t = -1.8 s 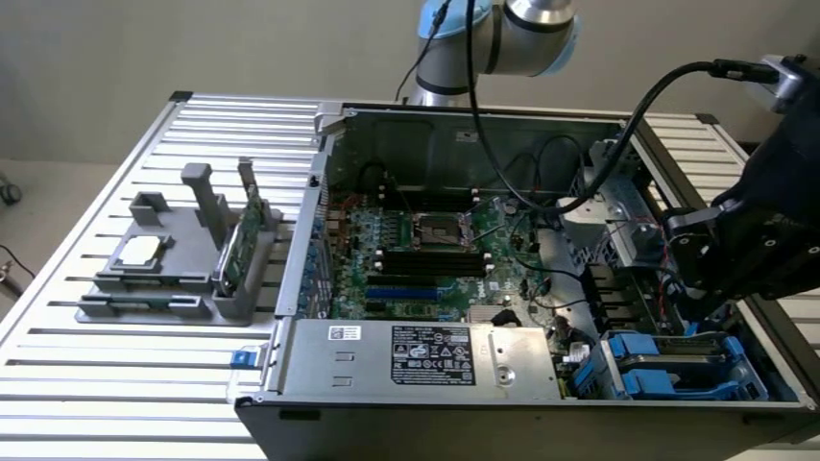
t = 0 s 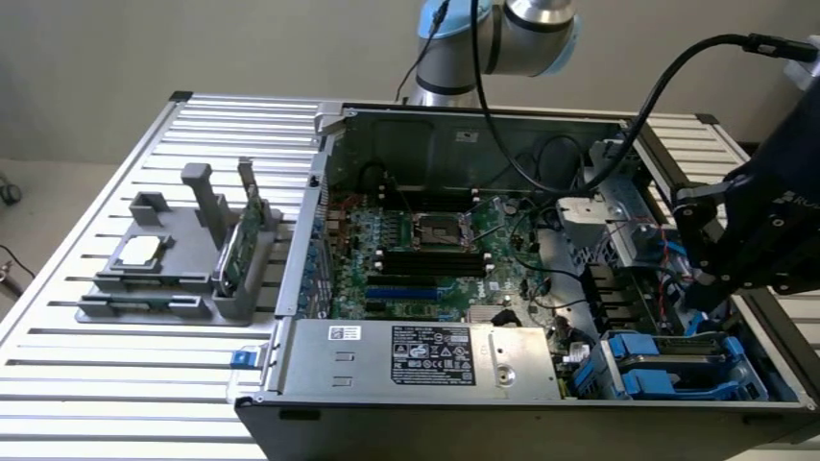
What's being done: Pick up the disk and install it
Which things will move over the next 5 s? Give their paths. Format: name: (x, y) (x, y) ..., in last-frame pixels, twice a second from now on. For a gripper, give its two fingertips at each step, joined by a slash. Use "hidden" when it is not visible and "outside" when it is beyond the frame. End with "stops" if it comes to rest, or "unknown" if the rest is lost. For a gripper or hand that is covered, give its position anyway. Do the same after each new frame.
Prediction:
gripper: (691, 308)/(690, 308) (702, 305)/(701, 305) (718, 306)/(717, 306) (718, 311)/(717, 310) (715, 314)/(714, 313) (713, 315)/(713, 315) (714, 316)/(713, 316) (723, 321)/(706, 314) (728, 325)/(702, 314) (724, 331)/(699, 319) (722, 334)/(698, 321)

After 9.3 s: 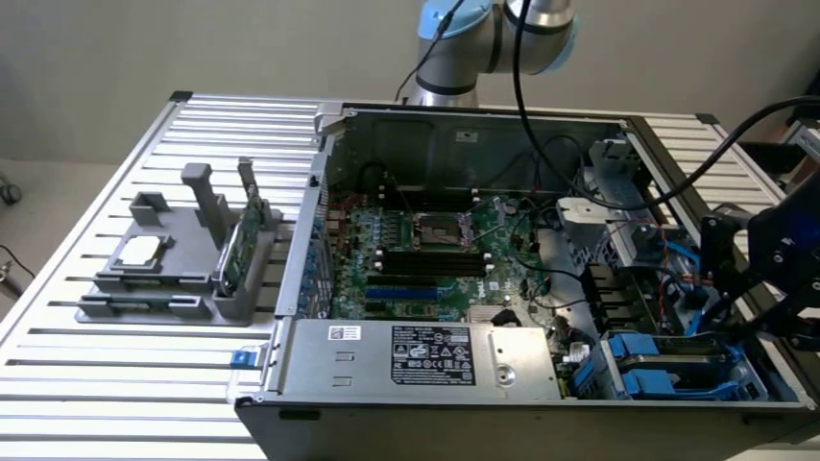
gripper: (723, 340)/(702, 322) (723, 341)/(702, 323) (722, 341)/(702, 323) (717, 337)/(706, 327) (716, 336)/(708, 328) (714, 334)/(708, 328) (711, 327)/(705, 321) (706, 326)/(700, 320) (701, 327)/(695, 322) (702, 329)/(696, 323) (705, 334)/(698, 328)

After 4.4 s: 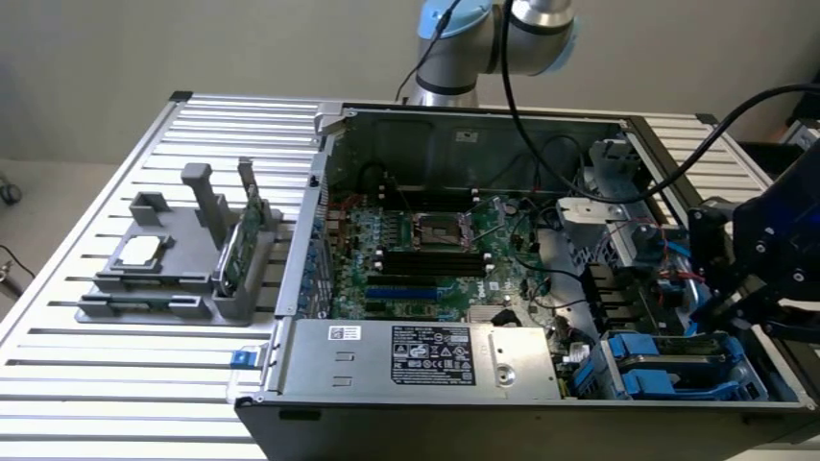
gripper: (702, 328)/(695, 322) (704, 333)/(698, 327) (706, 336)/(700, 330) (707, 336)/(701, 330) (707, 337)/(701, 330) (706, 337)/(700, 331) (699, 340)/(694, 334) stops

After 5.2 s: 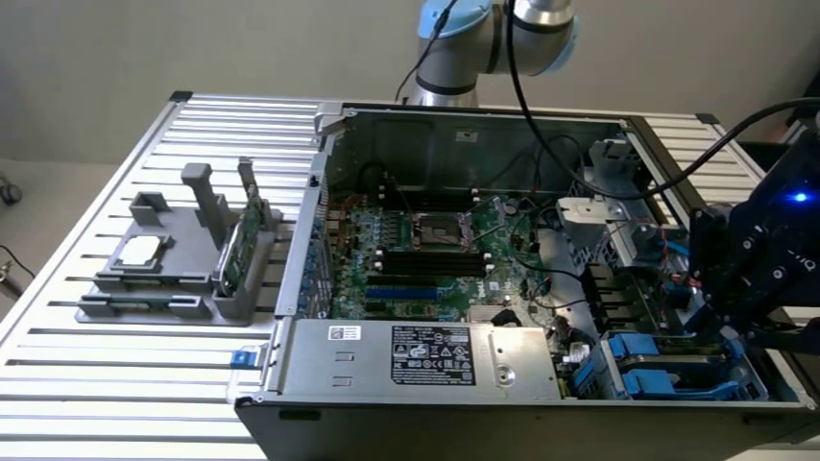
gripper: (696, 342)/(691, 335) (694, 343)/(690, 336) (693, 343)/(689, 336) (691, 344)/(687, 337) (689, 345)/(686, 339) (688, 344)/(686, 337) (689, 341)/(687, 335) (682, 335)/(679, 328) (678, 332)/(675, 326) (686, 332)/(683, 325) (690, 333)/(687, 327)

